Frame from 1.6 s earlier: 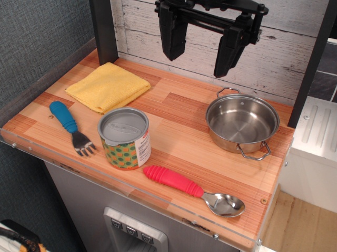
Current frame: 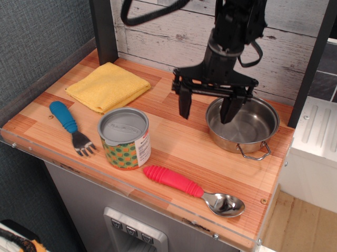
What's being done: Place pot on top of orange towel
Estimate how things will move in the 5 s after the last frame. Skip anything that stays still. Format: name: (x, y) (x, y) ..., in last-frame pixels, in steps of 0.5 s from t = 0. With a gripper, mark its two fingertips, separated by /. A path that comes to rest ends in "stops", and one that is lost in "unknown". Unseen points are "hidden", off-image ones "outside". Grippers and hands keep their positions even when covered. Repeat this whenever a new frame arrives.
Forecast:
silver metal pot: (242, 124) (241, 125) (239, 127) (221, 112) (190, 87) (148, 75) (116, 76) (110, 75) (107, 77) (106, 80) (105, 81)
black robot gripper: (185, 117)/(225, 122) (192, 127)/(218, 128) (199, 136)/(211, 134) (183, 122)/(194, 117) (155, 100)/(164, 93) (117, 93)/(126, 87) (92, 96)/(100, 89) (90, 95)/(98, 88) (87, 96)/(95, 90) (81, 95)/(97, 85) (72, 91)/(100, 76)

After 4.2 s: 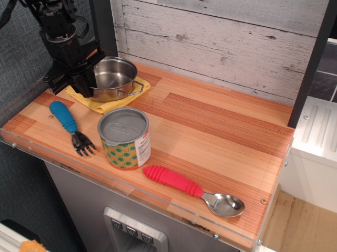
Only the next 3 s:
black robot gripper: (87, 97)/(95, 91) (78, 94)/(98, 81) (78, 82)/(109, 69) (95, 59)/(134, 52) (77, 59)/(124, 56) (54, 75)/(108, 74) (50, 104)/(105, 103)

